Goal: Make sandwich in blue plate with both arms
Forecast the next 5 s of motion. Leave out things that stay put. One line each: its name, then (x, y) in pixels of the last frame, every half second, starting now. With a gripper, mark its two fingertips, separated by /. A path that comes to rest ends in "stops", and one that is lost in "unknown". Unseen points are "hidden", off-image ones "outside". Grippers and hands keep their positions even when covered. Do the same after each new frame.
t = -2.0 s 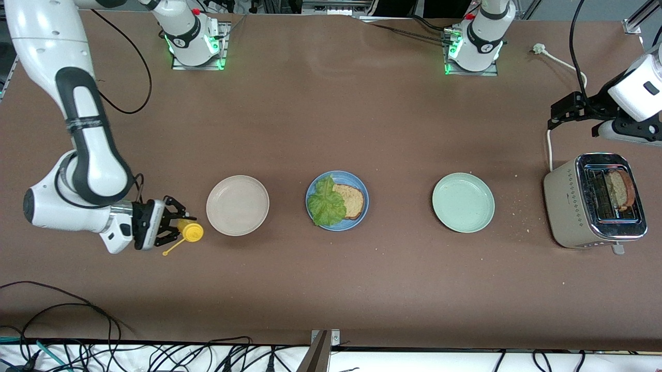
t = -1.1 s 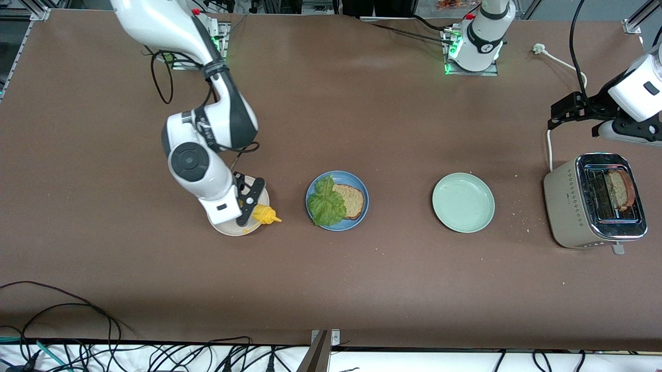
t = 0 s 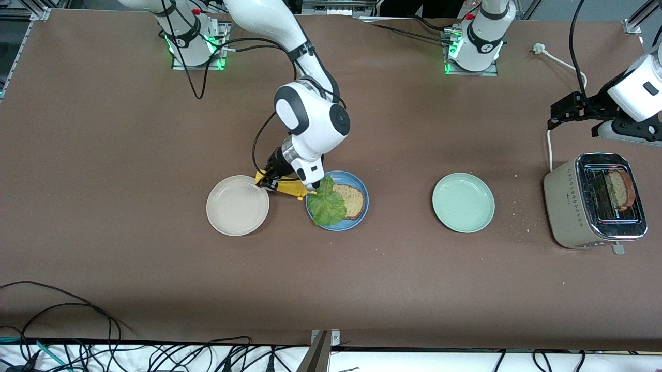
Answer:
yellow mustard bottle: (283, 187) (284, 189) (284, 189) (278, 195) (269, 201) (232, 206) (183, 211) (174, 213) (178, 215) (181, 217) (175, 220)
toasted bread slice: (619, 190) (619, 190) (619, 190) (619, 190) (619, 190) (619, 190) (619, 190) (621, 188) (623, 186) (626, 183) (622, 158)
robot's left gripper: (550, 125)/(591, 132) (550, 125)/(591, 132) (550, 126)/(591, 133) (550, 126)/(591, 133) (556, 129)/(596, 134) (605, 147)/(644, 149) (624, 180)/(658, 183) (616, 186)/(642, 188) (616, 189)/(624, 188) (624, 183)/(627, 183) (639, 148)/(643, 148)
robot's right gripper: (260, 185)/(262, 177) (260, 189)/(262, 181) (260, 189)/(262, 181) (255, 194)/(258, 186) (234, 198)/(239, 189) (201, 208)/(205, 198) (177, 214)/(178, 203) (185, 218)/(185, 208) (200, 218)/(199, 209) (201, 220)/(201, 210) (193, 225)/(193, 216)

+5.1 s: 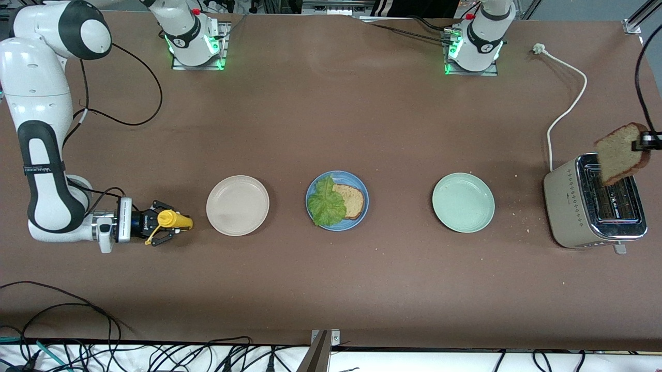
toasted bread slice: (622, 154) (509, 156) (400, 174) (374, 181) (347, 188) (339, 193) stops
robot's left gripper: (634, 146)/(638, 146) (518, 144)/(521, 145) (406, 170)/(408, 171) (352, 182)/(354, 182) (340, 186)/(342, 186) (346, 191)/(358, 192) (359, 191)/(376, 200) (397, 183)/(419, 199) (470, 159)/(503, 176) (538, 134)/(580, 145) (548, 134)/(587, 141)
robot's right gripper: (192, 226)/(192, 217) (190, 231)/(190, 221) (191, 231)/(191, 222) (189, 238)/(190, 214) (176, 241)/(178, 215) (145, 241)/(147, 214) (123, 241)/(129, 211) (105, 230)/(117, 200) (88, 215)/(111, 189) (81, 198)/(112, 181) (90, 181)/(125, 172)

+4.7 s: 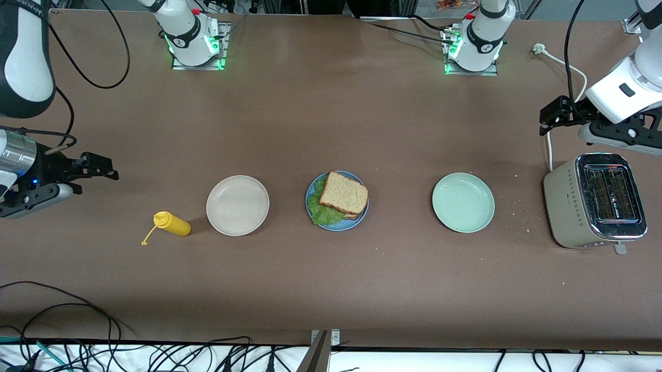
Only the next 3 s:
robot's left gripper: (543, 132)/(586, 141) (548, 134)/(587, 141) (546, 123)/(586, 127) (551, 123)/(591, 126) (581, 121)/(624, 123) stops
robot's right gripper: (86, 190)/(119, 177) (83, 172)/(120, 163) (71, 144)/(109, 136) (66, 144)/(106, 136) (64, 142)/(105, 134) (52, 136)/(95, 129) (46, 136)/(90, 129)

